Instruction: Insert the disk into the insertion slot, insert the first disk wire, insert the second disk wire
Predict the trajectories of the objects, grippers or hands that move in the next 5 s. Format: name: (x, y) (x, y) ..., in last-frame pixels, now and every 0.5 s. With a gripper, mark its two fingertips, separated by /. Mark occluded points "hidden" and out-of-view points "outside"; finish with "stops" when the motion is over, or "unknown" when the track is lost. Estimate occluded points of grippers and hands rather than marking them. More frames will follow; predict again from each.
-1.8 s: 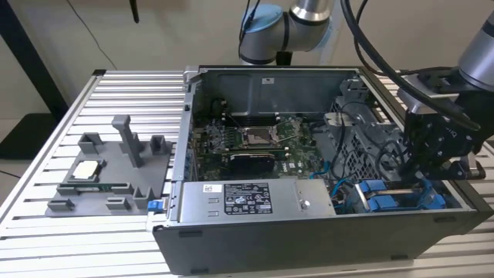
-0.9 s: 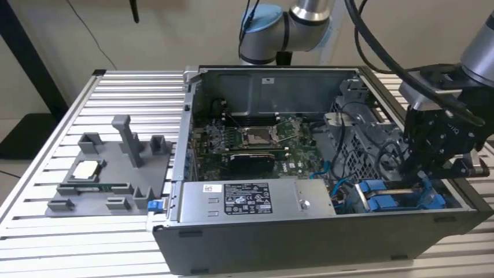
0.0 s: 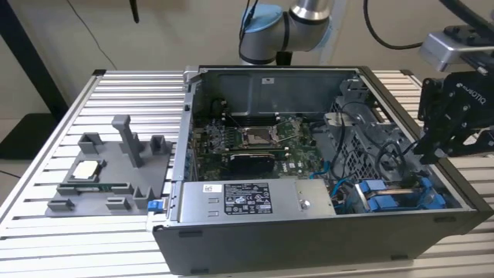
gripper: (420, 154)/(427, 163) (427, 145)/(435, 153) (428, 144)/(436, 153) (436, 144)/(444, 153) (442, 144)/(450, 153) (444, 146)/(452, 155) (444, 147)/(452, 155) (444, 147)/(452, 155) (443, 147)/(451, 156) (440, 145)/(447, 154) (436, 143)/(442, 152)

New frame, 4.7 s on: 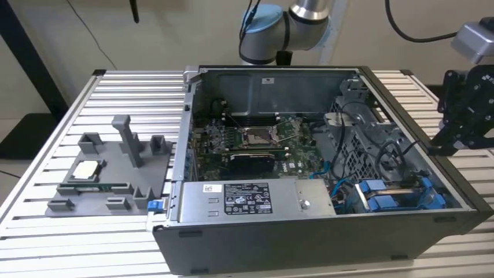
black disk cable with connector: (401, 153) (400, 153) (400, 152) (400, 152) (399, 151) (398, 150) (395, 150) (392, 149) (388, 148) stops
gripper: (438, 144)/(445, 153) (435, 142)/(441, 150) (434, 144)/(440, 153) (432, 143)/(438, 152) (430, 141)/(435, 150) (432, 146)/(434, 149) (428, 146)/(430, 150) (414, 147)/(416, 150) (408, 145)/(410, 149) (403, 144)/(404, 147) (401, 144)/(402, 147)

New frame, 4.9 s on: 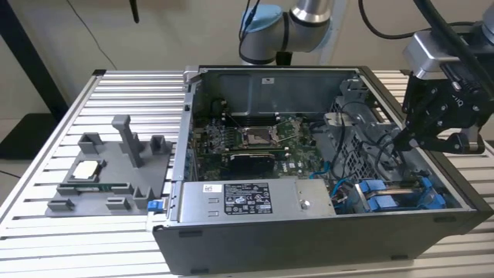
gripper: (401, 144)/(402, 147) (401, 144)/(402, 147) (401, 143)/(402, 147) (398, 145)/(400, 148) (397, 150)/(399, 153) (399, 156)/(401, 160) (400, 159)/(402, 163) (401, 160)/(403, 163) stops

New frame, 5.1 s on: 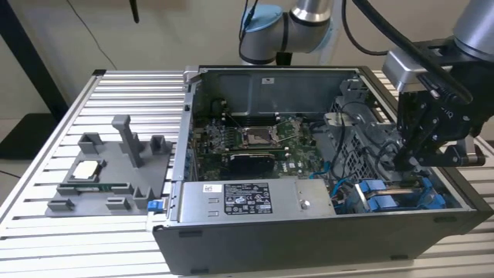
gripper: (402, 164)/(404, 167) (404, 165)/(407, 169) (406, 167)/(408, 170) (406, 167)/(408, 170) (405, 168)/(407, 171) (403, 169)/(405, 172) (402, 168)/(404, 171) (402, 170)/(404, 173) stops

